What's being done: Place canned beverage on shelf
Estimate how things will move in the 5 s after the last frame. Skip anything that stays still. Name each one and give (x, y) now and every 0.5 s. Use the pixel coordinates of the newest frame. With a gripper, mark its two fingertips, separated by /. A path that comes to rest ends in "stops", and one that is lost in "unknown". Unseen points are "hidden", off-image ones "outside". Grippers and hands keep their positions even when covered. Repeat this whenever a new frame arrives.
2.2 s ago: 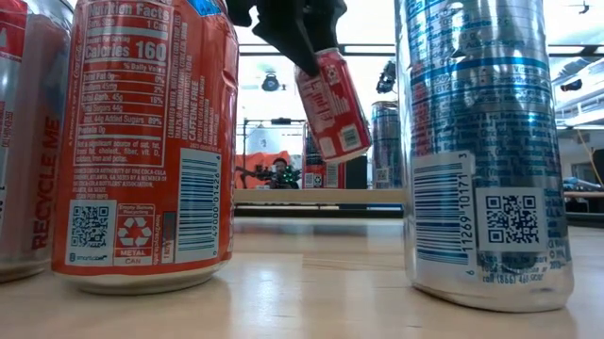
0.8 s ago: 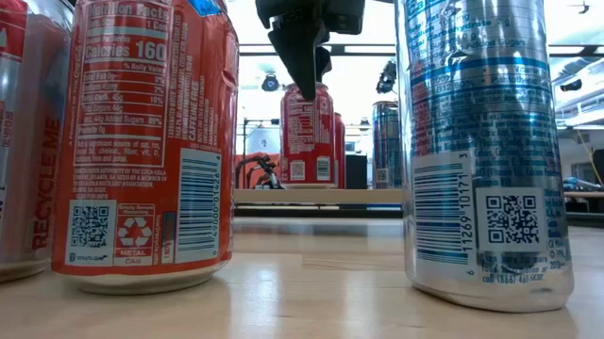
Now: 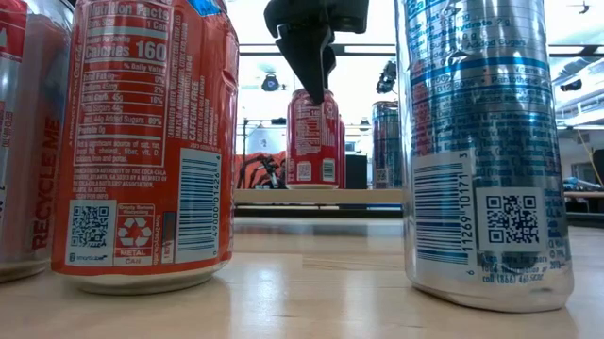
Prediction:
orange Fanta can: (148, 133) (148, 133) (148, 133) (148, 133) (148, 133) (148, 133) (148, 133) (146, 133) (144, 133) (142, 133) (165, 135)
robot's left gripper: (325, 116)/(319, 109) (333, 112)/(329, 104) (362, 39)/(355, 14) (328, 14)/outside outside (226, 36)/outside (199, 42)/outside (196, 78)/(167, 18) (193, 107)/(147, 68) (196, 110)/(148, 75) (211, 118)/(180, 93)

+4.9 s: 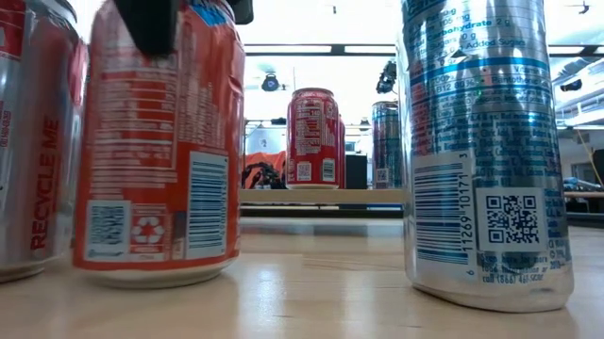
orange Fanta can: (161, 135) (179, 137) (243, 86) (268, 62) (245, 68) (229, 86) (236, 114) (248, 137) (253, 139) (255, 137) (257, 142)
robot's left gripper: (208, 116)/(171, 89) (218, 120)/(193, 93) (256, 71)/(248, 46) (277, 69)/(269, 45) (281, 49)/(273, 29) (232, 73)/(219, 64) (238, 104)/(228, 102) (260, 123)/(252, 122) (266, 130)/(252, 124) (277, 123)/(246, 120) (279, 131)/(252, 126)

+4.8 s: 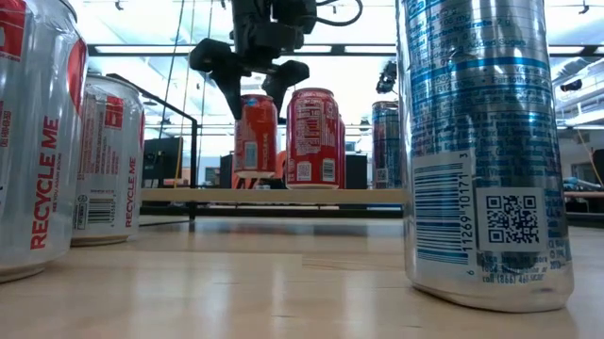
orange Fanta can: (255, 137) (261, 150) (263, 153) (264, 153) (265, 153) (265, 153) (267, 153) (272, 153) (277, 153) stops
robot's left gripper: (277, 123)/(245, 120) (279, 142)/(254, 137) (280, 144)/(257, 140) (279, 147)/(258, 142) (276, 138)/(257, 132) (257, 127)/(236, 125) (264, 126)/(247, 129) (271, 127)/(257, 130) (268, 125)/(252, 126) (269, 93)/(256, 82) (214, 78)/(195, 48)

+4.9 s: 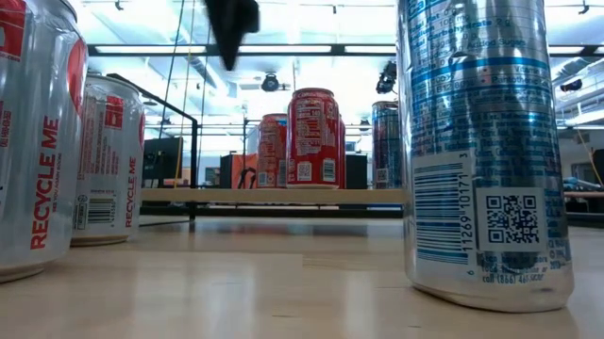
robot's left gripper: (233, 77)/(222, 46) (188, 69)/(158, 50) (231, 60)/(217, 46) (269, 47)/(258, 26) (285, 42)/(276, 21) (264, 80)/(255, 66) (258, 64)/(260, 41) outside outside outside outside

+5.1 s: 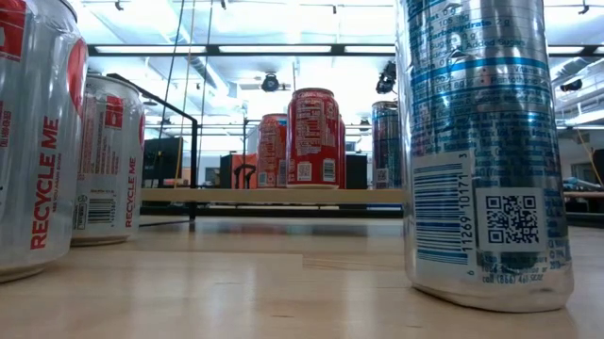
red soda can: (313, 138) (313, 138) (313, 138) (313, 138) (313, 138) (314, 138) (316, 137) (309, 134) (266, 121) (224, 98) (206, 80)
robot's left gripper: outside (222, 59)/(235, 46) (264, 89)/(278, 81) (280, 102)/(302, 85) (299, 107)/(325, 84) (309, 117)/(336, 95) (310, 132)/(336, 115) (313, 134)/(334, 121) (283, 123)/(299, 108) (224, 94)/(234, 86) (218, 71)/(230, 62)

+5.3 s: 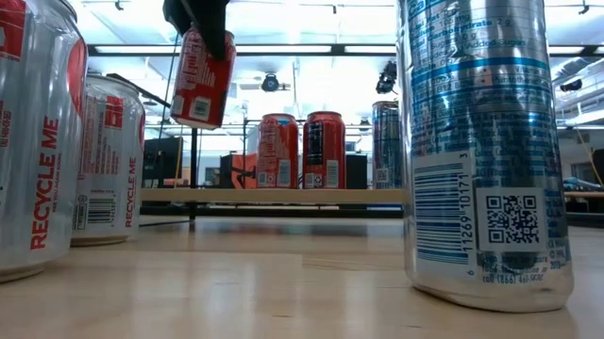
red soda can: (203, 77) (202, 81) (200, 84) (199, 88) (219, 99) (221, 116) (217, 132) (225, 141) (227, 150) (231, 152) (232, 153)
robot's left gripper: (216, 71)/(227, 66) (221, 75)/(235, 71) (212, 83)/(241, 77) (206, 82)/(230, 79) (230, 92)/(248, 89) (234, 105)/(249, 102) (221, 123)/(238, 116) (228, 130)/(246, 123) (229, 143)/(250, 137) (232, 145)/(253, 139) (231, 145)/(255, 138)

